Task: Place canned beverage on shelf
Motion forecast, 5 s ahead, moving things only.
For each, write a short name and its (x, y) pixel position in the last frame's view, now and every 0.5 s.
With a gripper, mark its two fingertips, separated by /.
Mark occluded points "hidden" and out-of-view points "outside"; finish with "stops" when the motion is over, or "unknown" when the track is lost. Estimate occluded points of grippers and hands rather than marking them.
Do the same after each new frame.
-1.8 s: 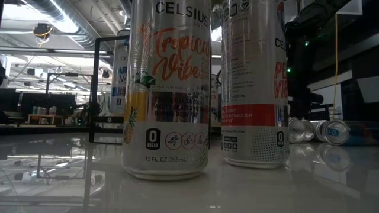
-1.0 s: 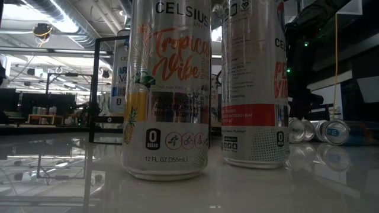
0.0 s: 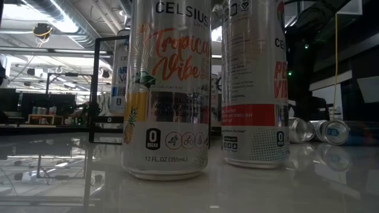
robot's left gripper: (174, 54)/(179, 51) (174, 54)/(179, 51) (174, 54)/(178, 51) (168, 39)/(173, 34) (173, 34)/(176, 27) (179, 25)/(178, 12) (182, 21)/(180, 7) (187, 16)/(187, 1) (187, 15)/outside (190, 11)/outside (190, 11)/outside
robot's right gripper: (275, 132)/(294, 134) (273, 133)/(292, 134) (269, 136)/(282, 137) (247, 107)/(259, 113) (221, 67)/(226, 76) (209, 62)/(213, 68) (205, 51)/(209, 58) (203, 46)/(208, 53) stops

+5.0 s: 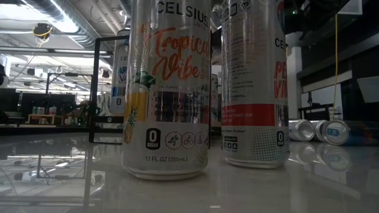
robot's left gripper: (190, 11)/outside (193, 13)/outside (197, 16)/outside (202, 17)/(205, 2) (201, 18)/(204, 7) (192, 32)/(196, 23) (180, 45)/(185, 40) (175, 60)/(180, 56) (180, 85)/(184, 82) (181, 88)/(185, 85) (179, 91)/(184, 89)
robot's right gripper: (203, 44)/(207, 51) (202, 38)/(206, 46) (201, 34)/(206, 43) (201, 34)/(205, 43) (201, 35)/(206, 46) (213, 68)/(217, 74) (219, 79)/(223, 83) stops

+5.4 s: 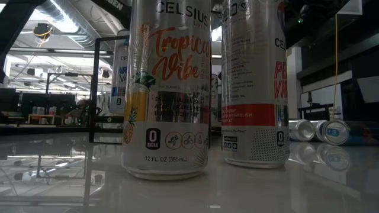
robot's left gripper: (179, 91)/(184, 89) (180, 90)/(186, 88) (182, 88)/(188, 86) (181, 88)/(187, 86) (183, 76)/(189, 74) (191, 48)/(196, 43) (205, 14)/outside outside outside outside outside

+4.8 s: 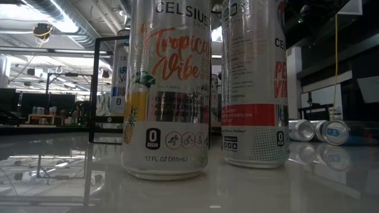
Celsius Tropical Vibe can: (168, 78) (168, 78) (168, 78) (168, 78) (169, 76) (160, 46) (165, 1) (176, 1) (177, 19) (176, 59) (176, 88)
robot's left gripper: outside (174, 0)/outside (175, 38)/outside (174, 38)/outside (174, 36)/outside (164, 18)/outside outside outside (172, 5)/outside (178, 58)/(180, 51) (177, 83)/(180, 79)

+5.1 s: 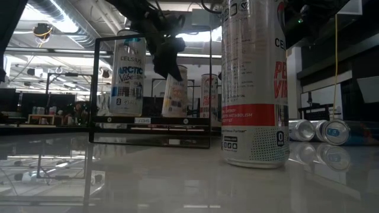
robot's left gripper: (177, 83)/(179, 80) (177, 87)/(180, 84) (173, 90)/(177, 87) (173, 90)/(177, 87) (172, 83)/(176, 80) (170, 61)/(173, 57) (163, 34)/(165, 25) (160, 30)/(157, 17) (173, 16)/(170, 1) stops
robot's right gripper: (219, 79)/(223, 84) (219, 79)/(223, 84) (219, 79)/(223, 84) (219, 79)/(223, 84) (219, 79)/(223, 84) (219, 79)/(223, 84) (219, 78)/(223, 84) (232, 21)/(228, 41) outside outside outside

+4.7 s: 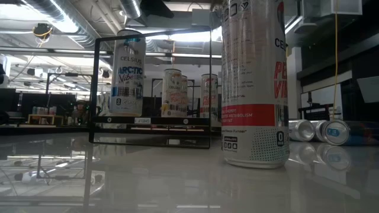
Celsius Peach Vibe can with red band: (255, 80) (255, 80) (250, 80) (245, 79) (243, 79) (243, 79) (243, 79) (241, 66) (260, 35) (250, 37) (219, 66)
robot's left gripper: (173, 17)/(170, 1) (173, 13)/outside (174, 7)/outside (174, 6)/outside (174, 6)/outside (174, 6)/outside (174, 6)/outside (174, 6)/outside (175, 4)/outside (180, 2)/outside (177, 9)/outside
robot's right gripper: outside outside outside/(220, 13) outside/(220, 11) outside outside/(222, 5) (267, 9)/(214, 38) (250, 15)/(216, 35) outside/(252, 7) (241, 13)/(241, 22) (215, 53)/(225, 58)

